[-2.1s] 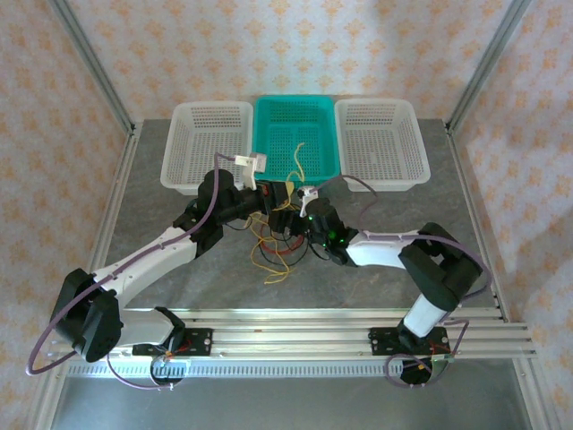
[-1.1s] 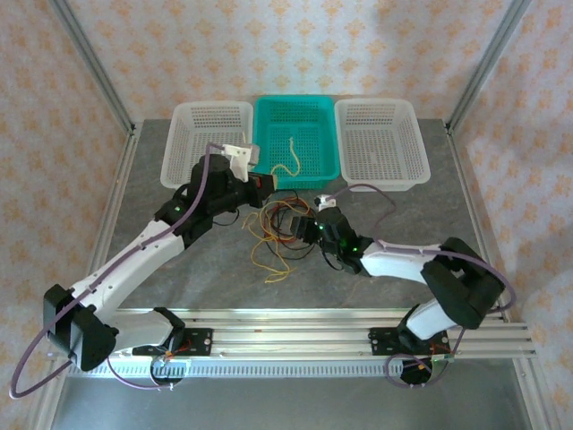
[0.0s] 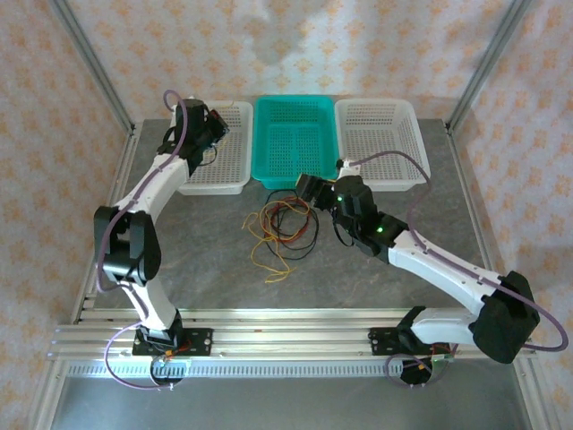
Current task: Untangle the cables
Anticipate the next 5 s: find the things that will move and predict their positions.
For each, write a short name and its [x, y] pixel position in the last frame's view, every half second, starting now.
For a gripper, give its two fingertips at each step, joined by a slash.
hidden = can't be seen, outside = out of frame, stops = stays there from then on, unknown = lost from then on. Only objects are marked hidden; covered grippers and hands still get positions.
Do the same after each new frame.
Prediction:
yellow cable: [211, 131] [209, 139] [209, 145] stops
yellow cable: [269, 250] [269, 250] [269, 250] [269, 250] [269, 250] [269, 250] [269, 250] [269, 250] [264, 250] [260, 251] [257, 246]
robot's left gripper: [220, 122]/[220, 122] [220, 136]/[220, 136] [218, 147]/[225, 138] [218, 132]/[230, 123] [218, 192]/[232, 187] [233, 232]/[246, 229] [237, 238]/[250, 234] [238, 238]/[251, 234] [239, 239]/[252, 235] [243, 233]/[256, 229] [241, 224]/[254, 220]
robot's right gripper: [304, 177]/[327, 182] [308, 178]/[332, 184] [318, 179]/[348, 186] [314, 190]/[342, 194] [288, 220]/[305, 219] [277, 234]/[292, 231] [271, 238]/[285, 235] [267, 242]/[278, 240] [269, 240]/[276, 239] [274, 242]/[274, 242] [271, 232]/[271, 232]

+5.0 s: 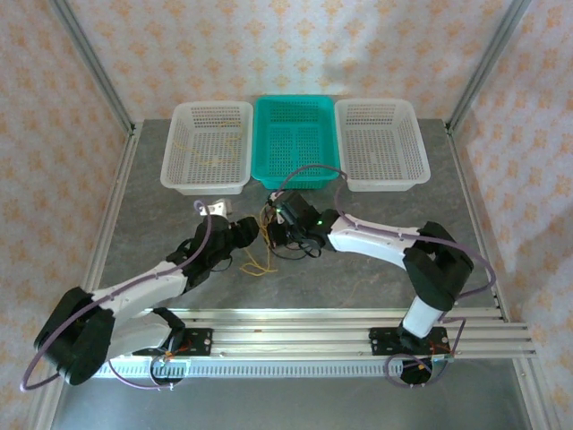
yellow cable: [257, 246] [258, 243] [273, 228] [289, 223] [296, 232] [290, 240] [296, 237] [299, 237] [300, 241] [300, 235] [306, 233]
yellow cable: [263, 241] [264, 236] [279, 220] [296, 213] [303, 223] [297, 231] [303, 223] [305, 222] [304, 228] [313, 218] [326, 210]
robot's left gripper: [241, 225]/[254, 221] [223, 221]/[237, 215] [222, 204]/[238, 200] [233, 192]/[246, 194] [247, 195]/[259, 198] [244, 198]/[257, 202] [265, 193]/[277, 201] [275, 201]/[286, 208] [273, 220]/[284, 226] [268, 225]/[279, 230] [272, 231]/[285, 238]
robot's right gripper: [271, 232]/[271, 232] [270, 227]/[270, 227] [293, 209]/[293, 209] [307, 207]/[307, 207] [315, 213]/[315, 213] [306, 221]/[306, 221] [319, 201]/[319, 201] [321, 207]/[321, 207] [320, 215]/[320, 215] [332, 205]/[332, 205] [347, 200]/[347, 200]

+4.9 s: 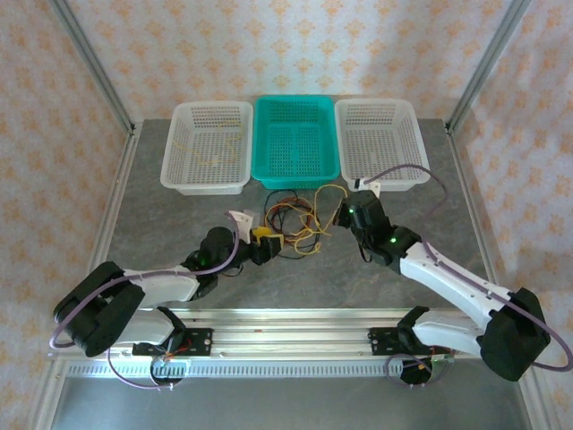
yellow cable: [306, 233] [307, 231] [309, 226] [310, 223] [309, 222] [307, 222] [306, 222] [306, 222] [305, 220] [302, 212] [300, 203]
yellow cable: [326, 211] [328, 209] [328, 199] [322, 192] [317, 191] [314, 191] [314, 191] [313, 191] [313, 191] [316, 192] [318, 193]
robot's left gripper: [271, 231]/[283, 237] [282, 239]/[295, 247] [285, 233]/[296, 240] [287, 215]/[297, 225] [297, 219]/[304, 229] [303, 221]/[309, 229] [309, 225]/[314, 234] [310, 226]/[316, 236] [312, 228]/[314, 232] [304, 215]/[304, 215] [291, 194]/[291, 194]
robot's right gripper: [346, 201]/[346, 201] [350, 201]/[350, 201] [350, 187]/[350, 187] [340, 179]/[340, 179] [334, 177]/[334, 177] [333, 177]/[333, 177] [332, 178]/[332, 178] [331, 178]/[331, 178] [332, 177]/[332, 177] [341, 177]/[341, 177] [341, 180]/[341, 180]

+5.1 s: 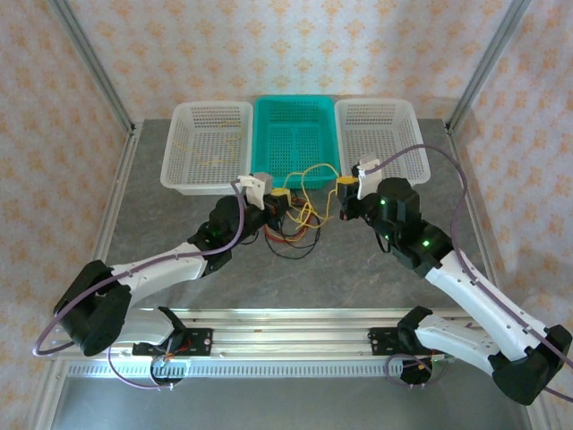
yellow cable: [299, 202] [293, 195] [289, 190] [287, 187] [285, 186] [284, 184] [289, 187] [291, 191] [271, 177] [246, 159] [220, 142]
yellow cable: [319, 193] [319, 190] [314, 192] [310, 192] [310, 188] [310, 185] [312, 183] [320, 181] [326, 181] [330, 183] [335, 185]
robot's left gripper: [289, 192]/[289, 192] [279, 189]/[279, 189] [270, 178]/[270, 178] [264, 173]/[264, 173] [256, 169]/[256, 169] [262, 174]/[262, 174] [278, 180]/[278, 180] [280, 189]/[280, 189] [252, 178]/[252, 178] [216, 153]/[217, 153] [199, 141]/[199, 141]
robot's right gripper: [340, 180]/[340, 180] [341, 179]/[341, 179] [336, 182]/[336, 182] [330, 186]/[330, 186] [338, 183]/[338, 183] [333, 181]/[333, 181] [332, 178]/[332, 178] [348, 175]/[348, 175] [362, 170]/[362, 170] [360, 173]/[360, 173] [359, 181]/[359, 181]

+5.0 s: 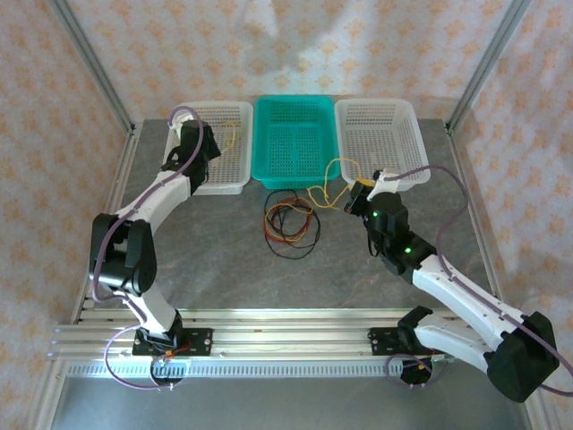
yellow cable: [335, 185] [349, 190] [357, 193] [353, 194] [333, 189] [301, 190] [299, 191] [299, 190] [263, 164] [231, 143] [212, 140]
robot's left gripper: [199, 141]/[199, 141] [196, 131]/[196, 131] [197, 143]/[200, 141] [191, 153]/[209, 141] [245, 156]/[264, 154] [271, 177]/[287, 182] [281, 186]/[289, 188] [288, 188]/[288, 188] [275, 176]/[275, 176] [222, 141]/[222, 141] [193, 133]/[193, 133]
robot's right gripper: [359, 181]/[359, 181] [377, 191]/[377, 191] [383, 196]/[383, 196] [380, 196]/[380, 196] [356, 183]/[356, 183] [321, 179]/[321, 179] [317, 180]/[317, 180] [319, 179]/[319, 179] [321, 182]/[352, 178] [349, 190]/[380, 201] [349, 204]/[380, 217]

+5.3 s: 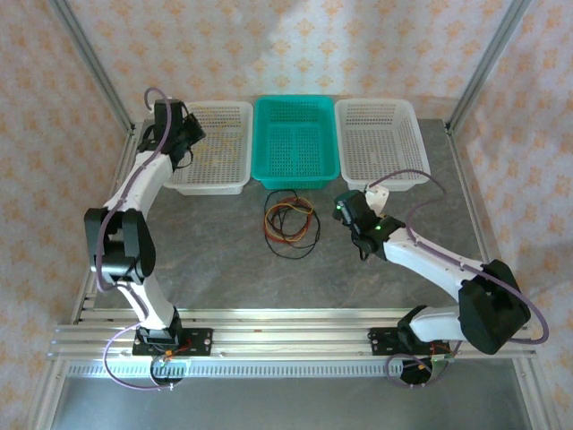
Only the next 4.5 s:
yellow cable: [201, 139] [208, 143] [211, 149] stops
robot's left gripper: [191, 128]/[191, 128] [204, 131]/[204, 131] [204, 145]/[217, 137] [217, 143]/[236, 135] [214, 188]/[234, 183] [210, 205]/[229, 201] [211, 204]/[230, 200] [212, 203]/[231, 199] [216, 200]/[235, 196] [232, 196]/[250, 194]
robot's right gripper: [347, 205]/[378, 217] [349, 204]/[379, 216] [347, 210]/[375, 221] [328, 220]/[347, 224] [319, 229]/[327, 232] [309, 239]/[318, 242] [311, 242]/[320, 245] [312, 242]/[318, 244] [318, 243]/[318, 243] [334, 222]/[334, 222]

